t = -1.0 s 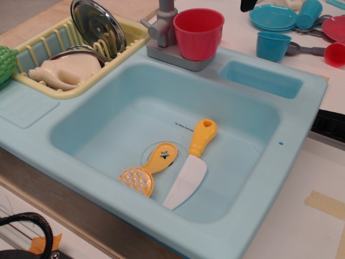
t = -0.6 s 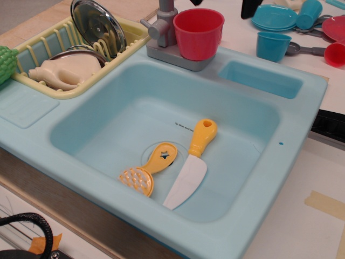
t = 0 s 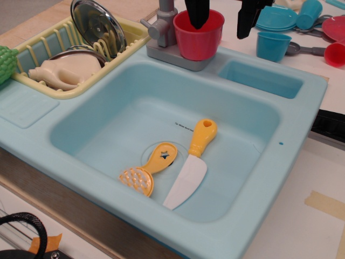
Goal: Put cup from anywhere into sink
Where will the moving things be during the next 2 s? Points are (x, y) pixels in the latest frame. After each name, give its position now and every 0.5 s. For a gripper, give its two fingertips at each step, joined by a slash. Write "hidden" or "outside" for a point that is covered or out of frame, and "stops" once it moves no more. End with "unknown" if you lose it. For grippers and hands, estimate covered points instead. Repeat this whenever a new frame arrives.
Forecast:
red plastic cup: (198, 33) (198, 34) (199, 36) (173, 52) (137, 92)
black robot gripper: (197, 28)/(242, 38) (199, 36)/(234, 46) (206, 43)/(220, 50) (189, 59)/(200, 64) (154, 96)/(167, 102)

